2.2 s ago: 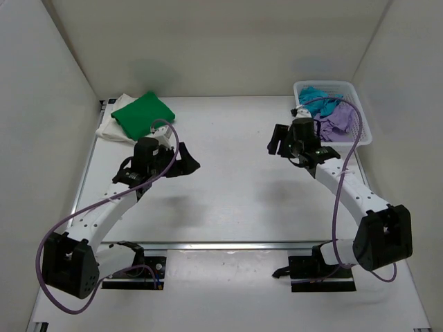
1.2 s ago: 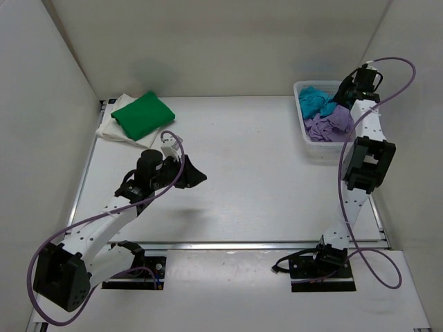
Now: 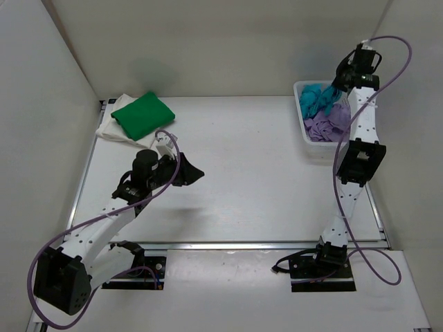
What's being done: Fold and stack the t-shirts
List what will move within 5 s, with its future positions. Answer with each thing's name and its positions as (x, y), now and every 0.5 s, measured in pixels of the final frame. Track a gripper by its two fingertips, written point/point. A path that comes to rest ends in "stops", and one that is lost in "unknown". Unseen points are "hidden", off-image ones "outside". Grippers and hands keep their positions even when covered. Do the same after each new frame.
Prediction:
teal t-shirt: (318, 100) (276, 117) (229, 152) (214, 198) (215, 199) (215, 199) (215, 198) (221, 203) (231, 203) (229, 199) (235, 191)
robot's left gripper: (196, 172)/(203, 173) (179, 163)/(186, 162) (162, 161)/(170, 158) (168, 167)/(180, 163) (163, 186)/(175, 180) (159, 191)/(169, 184) (162, 191)/(172, 184) (174, 197)/(185, 193) (174, 208)/(185, 206) (186, 196)/(201, 194) (204, 201)/(204, 201)
robot's right gripper: (334, 84)/(336, 84) (305, 8)/(308, 8) (281, 38)/(284, 38) (303, 136)/(309, 137) (249, 207)/(251, 206) (185, 244)/(194, 230) (195, 238)/(196, 237) (257, 201)/(259, 200) (278, 183)/(279, 183) (251, 149)/(253, 149) (269, 156)/(271, 156)

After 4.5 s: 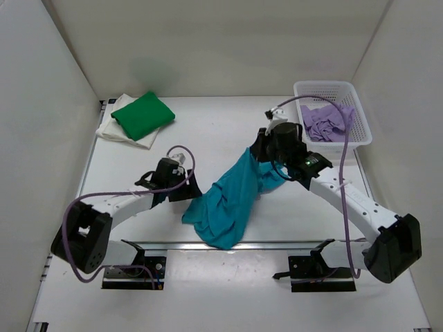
teal t-shirt: (229, 199) (235, 191) (218, 158) (205, 137) (222, 187) (222, 187) (222, 187) (210, 184) (212, 175) stops
robot's left gripper: (186, 196)/(201, 194) (204, 201)/(204, 201) (147, 105)/(147, 105) (153, 121)/(155, 121) (167, 168)/(179, 164) (186, 144)/(202, 140) (188, 150)/(194, 150) (166, 160)/(166, 160) (173, 164)/(173, 164) (176, 167)/(176, 167) (170, 174)/(180, 170)
robot's right gripper: (251, 149)/(253, 149) (269, 156)/(271, 156) (224, 62)/(225, 62) (270, 101)/(273, 101) (284, 161)/(287, 161) (261, 205)/(266, 205) (279, 205)/(292, 209) (269, 173)/(270, 174) (255, 155)/(266, 156) (261, 188)/(266, 190) (270, 124)/(275, 126)

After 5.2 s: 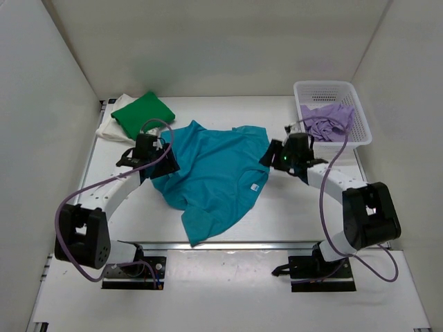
teal t-shirt: (213, 176) (211, 174) (220, 156) stops
robot's left gripper: (165, 172)/(178, 167) (155, 163)/(171, 157) (164, 174)/(178, 169) (165, 179)/(168, 177) (166, 179)/(169, 177) (163, 179)/(171, 174) (160, 184)/(169, 178) (159, 184)/(170, 177) (158, 181)/(169, 174) (157, 183)/(167, 175) (151, 180)/(159, 172)
robot's right gripper: (261, 161)/(271, 163) (264, 169)/(266, 169) (270, 118)/(276, 119) (263, 207)/(270, 208) (259, 210)/(263, 213) (258, 205)/(262, 208) (260, 203)/(261, 204) (261, 208)/(265, 211) (252, 206)/(255, 209) (258, 202)/(259, 203) (273, 192)/(274, 193)

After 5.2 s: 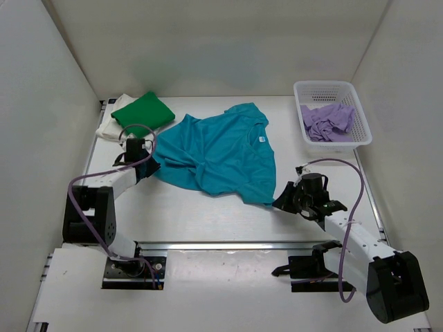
teal t-shirt: (221, 155) (221, 155) (221, 155) (221, 155) (221, 155) (221, 155) (220, 154) (215, 159) stops
robot's left gripper: (156, 168)/(158, 167) (149, 172)/(157, 165) (154, 173)/(154, 173) (142, 169)/(142, 169) (158, 164)/(163, 160) (161, 168)/(161, 168) (150, 169)/(150, 169) (144, 193)/(151, 189) (149, 195)/(156, 191) (145, 199)/(153, 193) (151, 197)/(154, 195)
robot's right gripper: (273, 204)/(275, 204) (275, 201)/(276, 201) (274, 198)/(275, 199) (275, 199)/(277, 200) (275, 202)/(277, 203) (274, 202)/(276, 202) (275, 202)/(276, 202) (277, 204)/(278, 205) (280, 197)/(282, 198) stops

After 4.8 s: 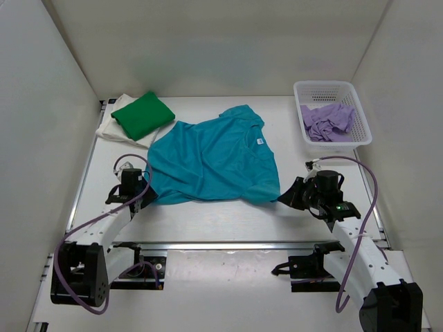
teal t-shirt: (214, 160) (213, 159) (220, 150) (227, 141) (229, 87) (212, 108) (211, 142) (216, 155) (229, 155) (231, 160) (230, 143)
robot's left gripper: (150, 198)/(155, 194) (152, 174)/(152, 174) (126, 93)/(126, 93) (133, 89)/(133, 89) (146, 58)/(146, 58) (140, 111)/(140, 111) (147, 162)/(147, 162) (148, 182)/(148, 182) (114, 81)/(114, 81) (144, 101)/(144, 101) (129, 81)/(129, 81)
robot's right gripper: (278, 199)/(280, 199) (281, 186)/(282, 186) (325, 91)/(328, 91) (323, 42)/(325, 43) (315, 38)/(316, 39) (286, 67)/(288, 67) (293, 183)/(295, 183) (296, 194)/(298, 195) (335, 91)/(337, 90) (333, 112)/(336, 111) (324, 48)/(328, 48)

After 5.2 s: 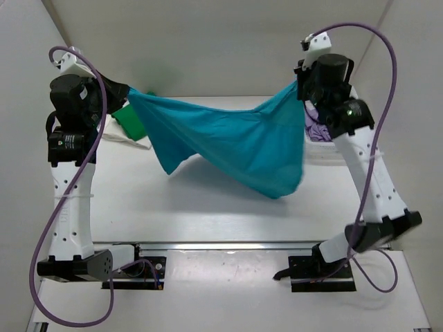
teal t-shirt: (230, 137) (215, 128) (240, 149) (222, 139) (232, 98) (225, 113) (221, 141) (223, 156) (222, 160) (221, 156) (221, 152)
robot's left gripper: (127, 85)/(127, 85) (119, 74)/(119, 74) (131, 82)/(131, 82) (155, 89)/(155, 89) (141, 57)/(141, 57) (157, 156)/(157, 156) (156, 172)/(156, 172) (153, 189)/(153, 189) (156, 193)/(156, 193) (156, 171)/(156, 171) (156, 170)/(156, 170)
robot's right gripper: (301, 79)/(303, 79) (270, 94)/(273, 92) (303, 53)/(306, 52) (293, 71)/(295, 71) (318, 16)/(320, 16) (268, 136)/(270, 136) (286, 174)/(288, 174) (286, 201)/(288, 201) (296, 193)/(297, 193) (291, 158)/(293, 159) (284, 142)/(286, 142)

